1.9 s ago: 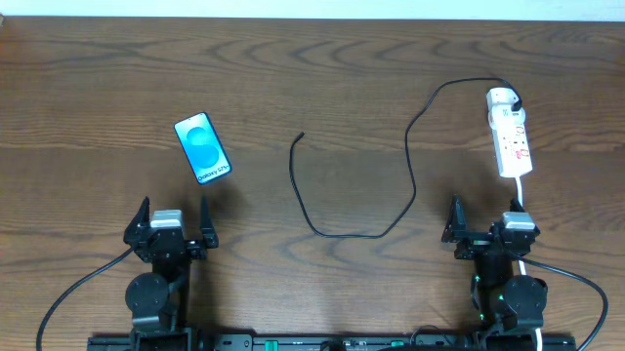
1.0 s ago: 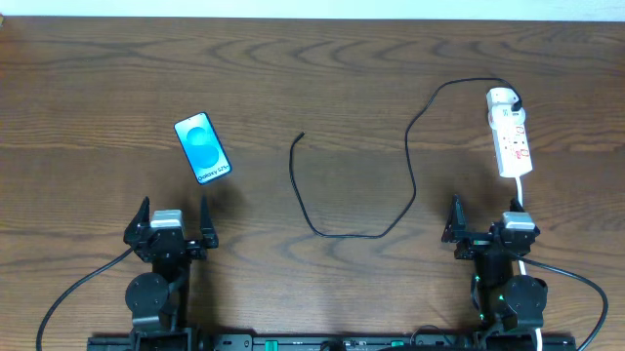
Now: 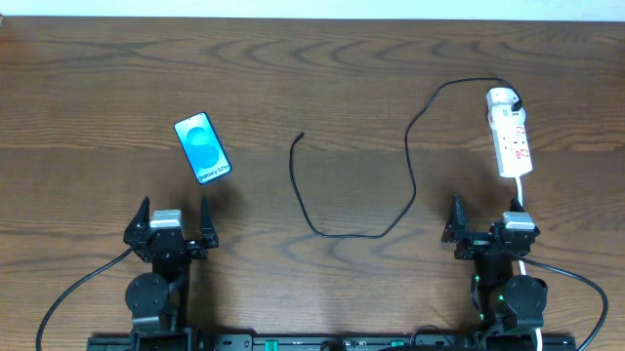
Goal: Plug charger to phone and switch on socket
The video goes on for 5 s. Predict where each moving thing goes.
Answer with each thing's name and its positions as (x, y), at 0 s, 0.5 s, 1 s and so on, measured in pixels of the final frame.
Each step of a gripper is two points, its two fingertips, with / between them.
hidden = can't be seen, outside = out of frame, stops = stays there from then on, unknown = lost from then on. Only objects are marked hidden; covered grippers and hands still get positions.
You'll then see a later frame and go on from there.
robot's left gripper: (143, 200)/(197, 200) (150, 201)/(203, 202) (153, 167)/(206, 171) (175, 130)/(223, 134) (181, 101)/(226, 101) (181, 104)/(228, 103) (171, 105)/(216, 92) (157, 102)/(203, 83) (168, 125)/(210, 107) (175, 147)/(215, 131) (177, 145)/(217, 131)

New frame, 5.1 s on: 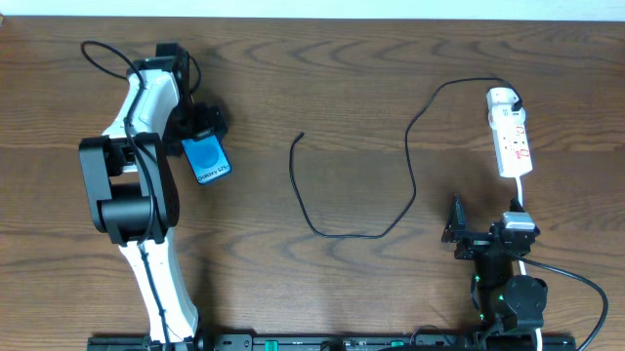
blue-screen Galaxy smartphone: (203, 148) (203, 148) (203, 150) (203, 152) (204, 154) (213, 154) (229, 151) (247, 142) (260, 134) (267, 130) (281, 132)
robot's left gripper: (178, 151)/(217, 137) (180, 154)/(220, 141) (185, 152)/(217, 140) (186, 152)/(216, 140) (187, 158)/(218, 146) (196, 156)/(226, 141) (217, 157)/(242, 134) (240, 154)/(256, 127) (261, 146)/(271, 114) (266, 146)/(272, 112) (280, 150)/(287, 116)

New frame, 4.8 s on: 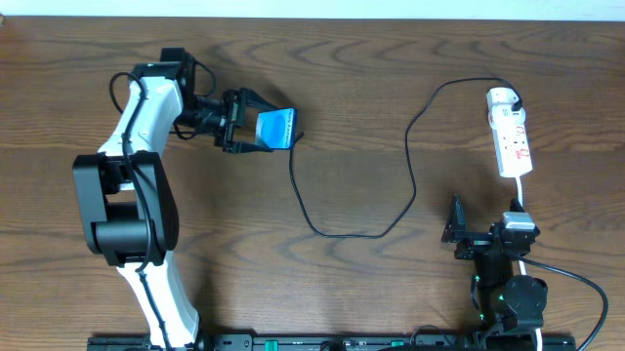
blue-screen Galaxy smartphone: (272, 129) (293, 136) (302, 139) (302, 139) (302, 139) (302, 139) (302, 139) (297, 143) (301, 134) (303, 137) (299, 141)
robot's left gripper: (271, 147)/(277, 113) (291, 155)/(300, 121) (297, 157)/(307, 124) (297, 157)/(307, 124) (297, 157)/(307, 124) (297, 157)/(307, 124) (297, 157)/(307, 124) (291, 159)/(303, 127) (297, 151)/(307, 117) (295, 150)/(308, 120) (288, 154)/(303, 125)
robot's right gripper: (464, 198)/(517, 202) (464, 198)/(517, 202) (450, 200)/(501, 197) (461, 186)/(515, 181) (447, 152)/(499, 140) (441, 135)/(484, 126) (433, 138)/(473, 131) (429, 134)/(465, 138) (421, 124)/(453, 136) (370, 115)/(399, 122) (324, 134)/(352, 142)

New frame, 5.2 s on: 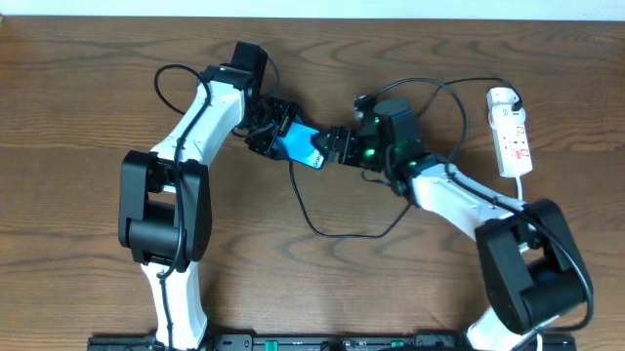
blue-screen Galaxy smartphone: (297, 142) (303, 145) (306, 146) (308, 152) (340, 117) (334, 105) (325, 95) (320, 92) (318, 93) (319, 85) (320, 80)
robot's left gripper: (289, 154)/(304, 126) (299, 157)/(313, 128) (303, 160)/(318, 131) (312, 160)/(324, 136) (301, 138)/(312, 113) (300, 114)/(310, 91) (302, 98)/(310, 79) (303, 94)/(307, 81) (307, 90)/(309, 85) (309, 84)/(310, 80) (313, 69)/(314, 65)
robot's right gripper: (312, 138)/(335, 144) (303, 143)/(315, 146) (307, 143)/(314, 145) (312, 144)/(312, 144) (347, 108)/(347, 108) (353, 84)/(353, 84) (332, 87)/(332, 87) (327, 88)/(327, 88) (325, 90)/(325, 90) (326, 88)/(326, 88) (329, 78)/(329, 78)

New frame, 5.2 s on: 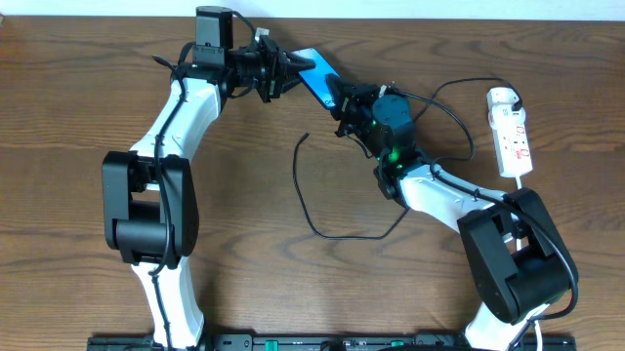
blue-screen Galaxy smartphone: (319, 78) (319, 78) (318, 78) (301, 74) (271, 68) (242, 62) (263, 70) (292, 78) (308, 83) (313, 87) (322, 94)
robot's left gripper: (314, 70)/(315, 65) (318, 71)/(319, 67) (318, 69)/(319, 68) (311, 67)/(311, 65) (269, 57)/(269, 56) (237, 54)/(237, 53) (241, 57)/(241, 56) (294, 70)/(294, 69) (305, 72)/(306, 71) (312, 78)/(313, 77) (323, 83)/(324, 82)
robot's right gripper: (328, 78)/(328, 78) (327, 78)/(327, 78) (328, 74)/(324, 85) (321, 70)/(320, 105) (341, 103)/(357, 136) (336, 135)/(355, 150) (315, 120)/(331, 128) (314, 99)/(330, 106) (331, 78)/(344, 87) (331, 77)/(344, 87) (317, 83)/(329, 93)

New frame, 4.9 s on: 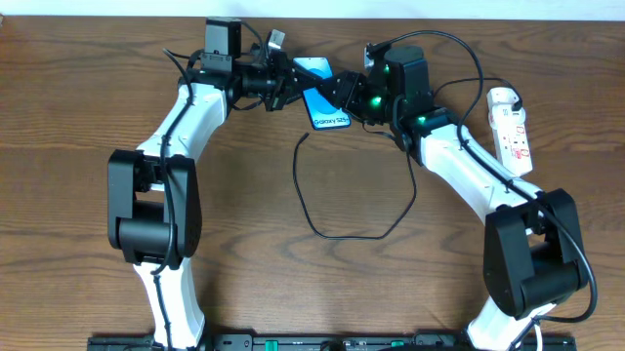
blue-screen Galaxy smartphone: (321, 94) (324, 96) (328, 98) (333, 101) (334, 101) (334, 102) (331, 105) (322, 100) (284, 89) (246, 77) (238, 75)
robot's left gripper: (323, 83)/(323, 82) (325, 84)/(325, 83) (328, 88)/(328, 87) (336, 92)/(337, 91) (336, 92)/(337, 91) (338, 93)/(339, 91) (343, 95)/(343, 94) (324, 85)/(324, 84) (253, 65)/(254, 64) (240, 63)/(240, 62) (240, 63)/(240, 62)
robot's right gripper: (317, 83)/(329, 93) (328, 78)/(339, 89) (353, 88)/(364, 100) (349, 90)/(361, 101) (348, 88)/(360, 99) (347, 87)/(358, 98) (344, 87)/(355, 98) (336, 93)/(350, 105) (324, 104)/(338, 114) (293, 128)/(306, 136) (290, 140)/(302, 147)

